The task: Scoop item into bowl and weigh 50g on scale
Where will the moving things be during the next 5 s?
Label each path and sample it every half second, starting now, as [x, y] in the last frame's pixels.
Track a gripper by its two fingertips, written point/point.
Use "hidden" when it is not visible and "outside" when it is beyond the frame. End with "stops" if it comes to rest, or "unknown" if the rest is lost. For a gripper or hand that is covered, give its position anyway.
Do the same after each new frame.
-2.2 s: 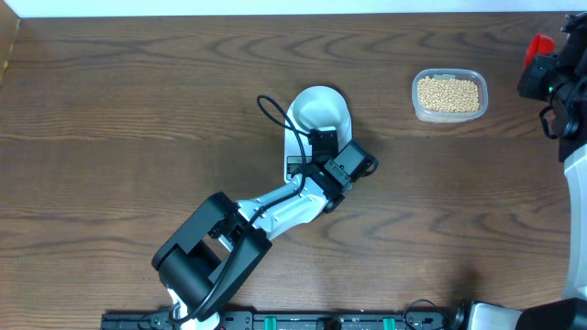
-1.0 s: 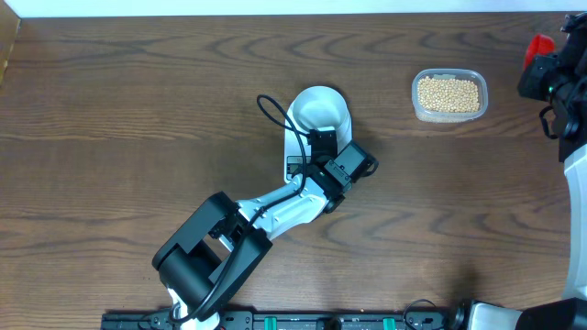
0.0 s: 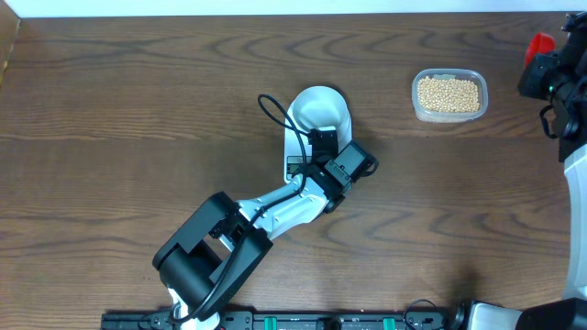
red measuring scoop: [541, 52] [542, 52] [542, 51] [542, 51] [542, 50] [543, 49] [544, 48] [548, 45] [551, 43] [550, 41] [540, 48]
robot's left gripper: [323, 165]/[324, 165] [323, 165]/[324, 165] [323, 165]/[324, 165] [324, 165]/[325, 165] [323, 166]/[324, 166] [323, 167]/[324, 167] [310, 161]/[311, 161] [276, 155]/[278, 155] [225, 135]/[226, 135] [239, 135]/[240, 136] [272, 129]/[273, 130]
robot's right gripper: [543, 58]/[543, 58] [543, 58]/[543, 58] [543, 57]/[543, 57] [543, 57]/[543, 57] [543, 57]/[543, 57] [543, 56]/[543, 56] [544, 55]/[544, 55] [545, 54]/[545, 54] [551, 51]/[551, 51] [549, 49]/[549, 49] [541, 55]/[541, 55]

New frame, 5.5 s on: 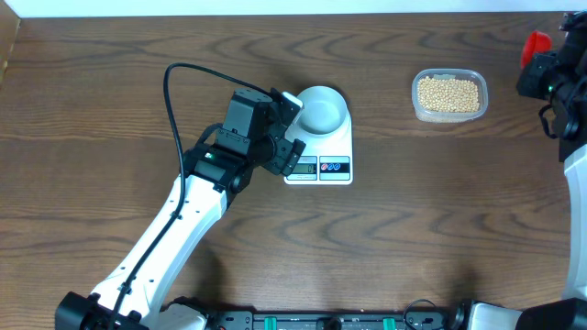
red measuring scoop: [537, 51] [535, 51] [532, 50] [527, 54] [529, 54] [516, 52] [487, 57] [474, 74] [473, 87] [471, 91] [463, 95]
robot's left gripper: [268, 123]/[300, 145] [266, 136]/[297, 158] [271, 134]/[299, 166] stops
robot's right gripper: [539, 57]/[539, 57] [538, 57]/[538, 57] [533, 57]/[533, 57] [529, 61]/[529, 61] [524, 66]/[524, 66] [533, 49]/[533, 49] [486, 53]/[486, 53] [470, 69]/[470, 69] [476, 75]/[476, 75] [473, 79]/[473, 79] [463, 85]/[463, 85]

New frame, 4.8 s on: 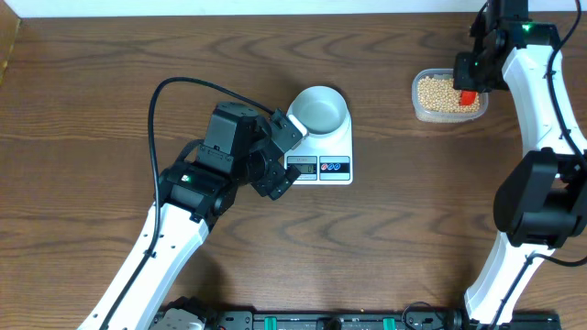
red measuring scoop: [469, 93] [458, 95] [450, 94] [448, 96] [446, 93] [452, 90] [456, 83] [456, 76] [449, 70] [419, 69] [383, 75]
robot's right gripper: [468, 84]/[468, 84] [454, 86]/[454, 86] [458, 86]/[458, 86] [460, 93]/[460, 93] [459, 90]/[459, 90] [471, 87]/[471, 87] [481, 82]/[481, 82] [481, 79]/[481, 79] [478, 70]/[478, 70] [444, 68]/[444, 68] [401, 74]/[401, 74]

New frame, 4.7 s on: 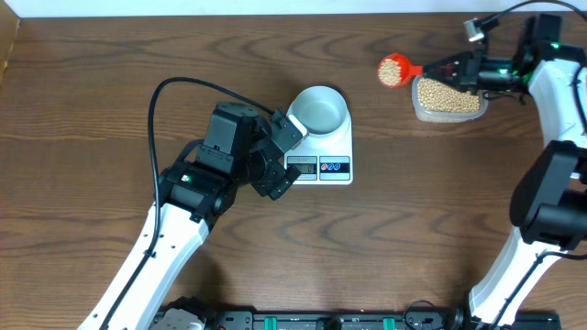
red measuring scoop: [398, 71] [371, 78] [358, 82] [345, 88] [335, 93] [328, 96] [329, 95] [324, 97] [318, 103] [317, 106] [321, 102]
robot's right gripper: [423, 70]/[423, 70] [389, 77]/[389, 77] [385, 78]/[385, 78] [371, 82]/[371, 82] [353, 89]/[353, 89] [343, 92]/[343, 92] [345, 91]/[345, 91] [342, 91]/[342, 91] [331, 100]/[331, 100] [332, 102]/[332, 102] [337, 101]/[337, 101]

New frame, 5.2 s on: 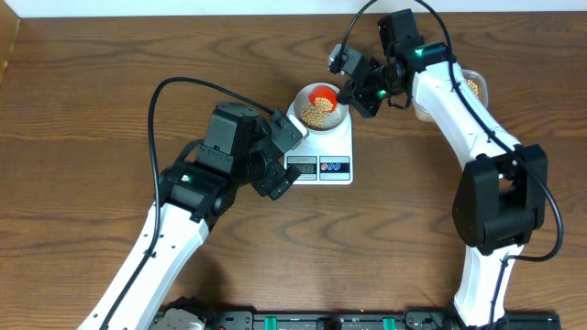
red measuring scoop: [324, 99] [324, 93] [322, 94] [325, 91] [325, 86] [361, 56] hidden hidden hidden [465, 93] [460, 97]
robot's right gripper: [340, 98]/[340, 98] [338, 94]/[338, 94] [339, 97]/[339, 97] [340, 93]/[340, 93] [339, 93]/[339, 93] [363, 57]/[363, 57] [427, 55]/[427, 55] [477, 73]/[477, 73] [471, 78]/[471, 78] [460, 86]/[460, 86] [457, 91]/[457, 91]

